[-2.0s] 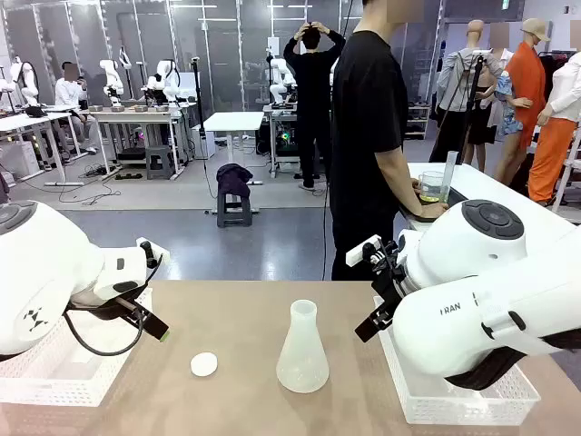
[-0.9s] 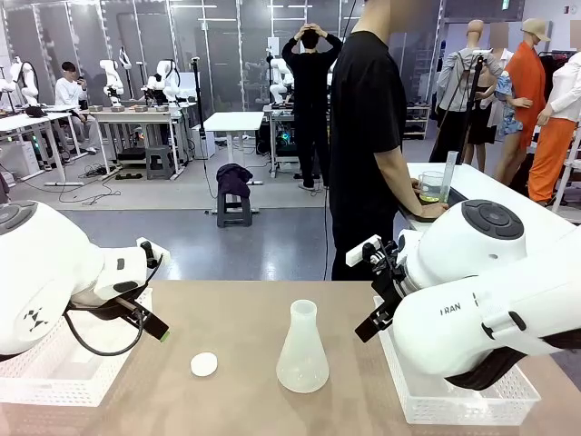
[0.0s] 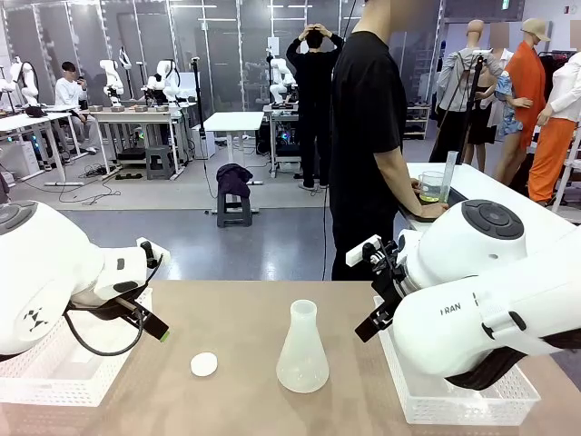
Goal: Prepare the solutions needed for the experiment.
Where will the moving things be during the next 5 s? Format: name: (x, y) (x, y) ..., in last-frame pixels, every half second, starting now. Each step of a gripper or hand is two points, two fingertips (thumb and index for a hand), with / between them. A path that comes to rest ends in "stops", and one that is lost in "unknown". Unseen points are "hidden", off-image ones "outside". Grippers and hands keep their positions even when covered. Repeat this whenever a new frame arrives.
plastic graduated cylinder: (448, 181) (448, 181) (448, 181) (448, 181) (448, 180) (433, 171) (397, 172) (336, 179) (282, 184) (257, 199) (246, 220)
clear plastic beaker: (432, 187) (432, 187) (432, 187) (432, 187) (432, 186) (428, 175) (417, 173) (374, 183) (328, 194) (314, 213) (314, 239)
hand on the left: (444, 203)/(449, 208) (444, 203)/(449, 208) (443, 201)/(449, 206) (442, 198)/(448, 205) (441, 195)/(447, 204) (430, 180)/(434, 191) (397, 177)/(401, 189) (338, 182)/(342, 197) (286, 186)/(287, 204) (264, 200)/(261, 222) (255, 221)/(249, 247)
hand on the right: (418, 183)/(423, 191) (418, 183)/(423, 191) (421, 175)/(423, 185) (422, 171)/(424, 179) (420, 173)/(427, 173) (415, 166)/(425, 166) (407, 162)/(420, 164) (372, 166)/(385, 172) (334, 173)/(346, 183) (324, 189)/(335, 201) (326, 213)/(336, 225)
robot's left gripper: (164, 336)/(135, 316) (170, 321)/(139, 306) (150, 284)/(123, 295) (136, 257)/(124, 282) (135, 264)/(123, 288) (113, 248)/(120, 284) (103, 253)/(116, 291) (109, 256)/(120, 294) stops
robot's right gripper: (393, 312)/(362, 335) (403, 298)/(369, 316) (401, 285)/(368, 283) (401, 281)/(373, 266) (404, 284)/(375, 267) (410, 287)/(385, 271) (408, 272)/(393, 290) (412, 264)/(406, 297) (420, 270)/(423, 306) (434, 269)/(455, 302) (428, 267)/(449, 299)

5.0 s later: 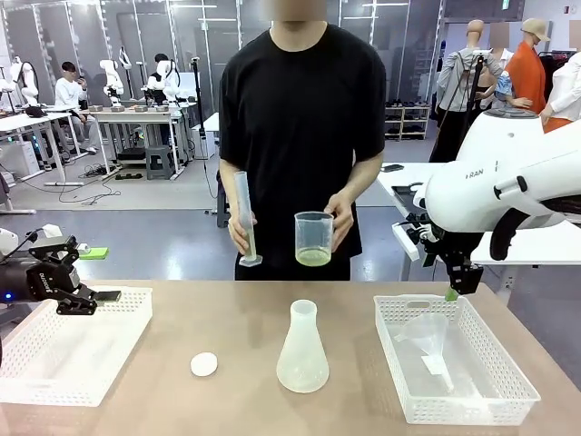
translucent plastic funnel: (428, 345) (428, 345) (428, 345) (428, 345) (428, 345) (428, 345) (428, 345) (428, 345) (428, 344) (425, 340) (424, 321)
plastic graduated cylinder: (246, 220) (234, 233) (210, 242) (202, 240) (205, 242) (218, 243) (224, 243) (231, 244) (236, 244) (238, 243) (241, 242)
clear plastic beaker: (314, 239) (315, 253) (297, 248) (291, 245) (289, 249) (292, 252) (294, 252) (296, 253) stops
hand on the left: (255, 221)/(249, 247) (244, 234)/(236, 261) (221, 242)/(216, 270) (213, 239)/(210, 268) (217, 242)/(212, 269) (228, 243)/(223, 268) (235, 243)/(230, 267) (241, 243)/(237, 267) (245, 243)/(242, 266) (247, 242)/(244, 265) (250, 242)/(246, 264)
hand on the right: (326, 213)/(336, 225) (328, 225)/(338, 239) (307, 216)/(319, 231) (300, 215)/(312, 229) (299, 218)/(310, 232) (304, 220)/(314, 234) (305, 220)/(316, 235) (307, 221)/(318, 236) stops
robot's right gripper: (428, 267)/(449, 299) (429, 283)/(451, 313) (422, 303)/(445, 328) (422, 314)/(445, 336) (421, 313)/(446, 331) (422, 320)/(448, 333) (423, 324)/(449, 334) (427, 328)/(442, 334) (433, 330)/(438, 332) (436, 330)/(438, 330) (434, 315)/(436, 316)

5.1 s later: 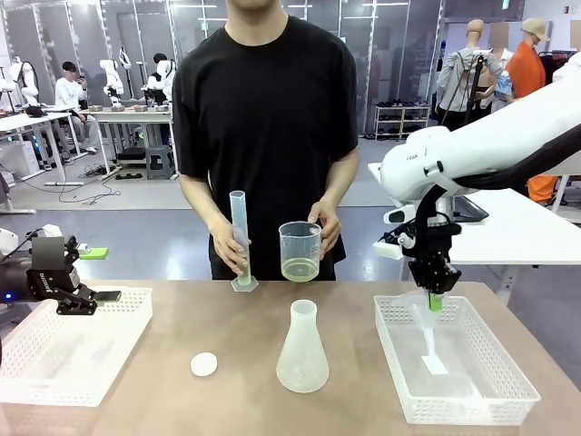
translucent plastic funnel: (424, 317) (427, 285) (434, 257) (435, 252) (418, 250) (397, 248) (375, 248) (348, 252) (321, 256) (299, 261) (299, 267)
robot's right gripper: (435, 309)/(436, 309) (439, 275)/(440, 277) (448, 249)/(449, 251) (448, 248)/(449, 250) (450, 249)/(451, 251) (434, 247)/(435, 249) (382, 235)/(383, 237) (340, 245)/(342, 248) (318, 254)/(320, 256) (316, 257)/(318, 259) (314, 265)/(316, 267)

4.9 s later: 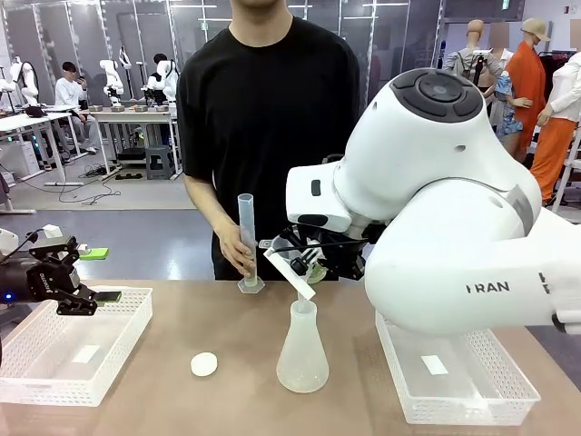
translucent plastic funnel: (299, 265) (300, 273) (300, 284) (301, 291) (303, 295) stops
clear plastic beaker: (306, 254) (305, 254) (305, 253) (305, 252) (306, 252) (308, 252) (309, 251) (310, 251) (311, 251) (315, 250) (322, 247)
robot's right gripper: (314, 264)/(316, 266) (314, 275)/(316, 277) (314, 286)/(315, 288) (316, 295)/(318, 297) (318, 300)/(320, 302) (309, 296)/(322, 311) (307, 291)/(327, 315) (306, 292)/(328, 318) (301, 288)/(327, 318) (299, 266)/(329, 303) (332, 256)/(364, 296)

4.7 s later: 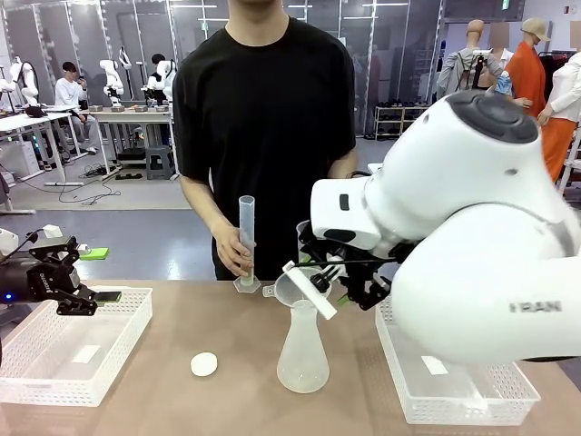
plastic graduated cylinder: (247, 245) (242, 246) (237, 247) (233, 251) (231, 256) (230, 254) (229, 251) (228, 245) (229, 240) stops
clear plastic beaker: (317, 249) (326, 245) (334, 242) (341, 242) (343, 248) (346, 247) (349, 243) (348, 239) (345, 239) (341, 241) (336, 248)
hand on the left: (255, 244)/(251, 265) (247, 243)/(243, 265) (238, 241)/(234, 264) (234, 242)/(229, 266) (237, 245)/(230, 270) (238, 243)/(229, 269) (237, 241)/(227, 266) (238, 237)/(225, 261) (240, 232)/(226, 255) (241, 230)/(229, 254) (236, 233)/(230, 256)
hand on the right: outside outside outside (339, 207)/(351, 214) (333, 215)/(345, 217) (328, 217)/(341, 216) (327, 214)/(339, 213) (323, 212)/(332, 211) (313, 215)/(320, 212) (312, 219)/(318, 217) (324, 223)/(332, 227)
robot's right gripper: (307, 261)/(338, 299) (352, 251)/(382, 293) (356, 249)/(384, 292) (387, 257)/(402, 298) (427, 272)/(420, 288) (426, 279)/(411, 274) (426, 278)/(411, 272) (428, 289)/(413, 271) (424, 294)/(420, 260) (424, 288)/(421, 252) (420, 285)/(419, 249)

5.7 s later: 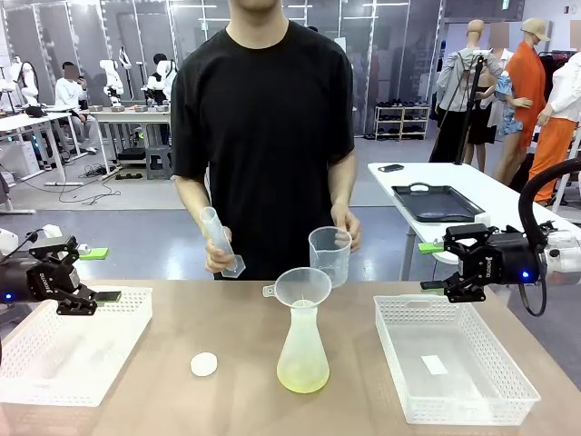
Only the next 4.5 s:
plastic graduated cylinder: (222, 243) (225, 245) (232, 243) (293, 246) (381, 264) (405, 292) stops
clear plastic beaker: (330, 257) (321, 250) (323, 249) (374, 269) (448, 304) (449, 322) stops
hand on the left: (230, 236)/(232, 260) (233, 243)/(229, 263) (240, 243)/(235, 261) (299, 240)/(296, 257) (383, 253)/(386, 269) (408, 285)/(410, 308) (297, 250)/(282, 263) (216, 273)/(207, 285) (201, 281)/(196, 294) (208, 284)/(203, 296)
hand on the right: (341, 230)/(351, 240) (330, 221)/(342, 231) (332, 217)/(344, 230) (378, 237)/(394, 249) (444, 270)/(462, 278) (450, 289)/(464, 294) (375, 265)/(384, 273) (340, 269)/(346, 279) (333, 270)/(335, 280) (338, 274)/(344, 283)
robot's right gripper: (420, 285)/(419, 249) (420, 285)/(419, 249) (421, 284)/(418, 249) (413, 276)/(398, 248) (379, 285)/(350, 270) (372, 287)/(340, 273) (372, 286)/(340, 272) (361, 283)/(324, 270) (361, 279)/(324, 270) (352, 291)/(314, 282)

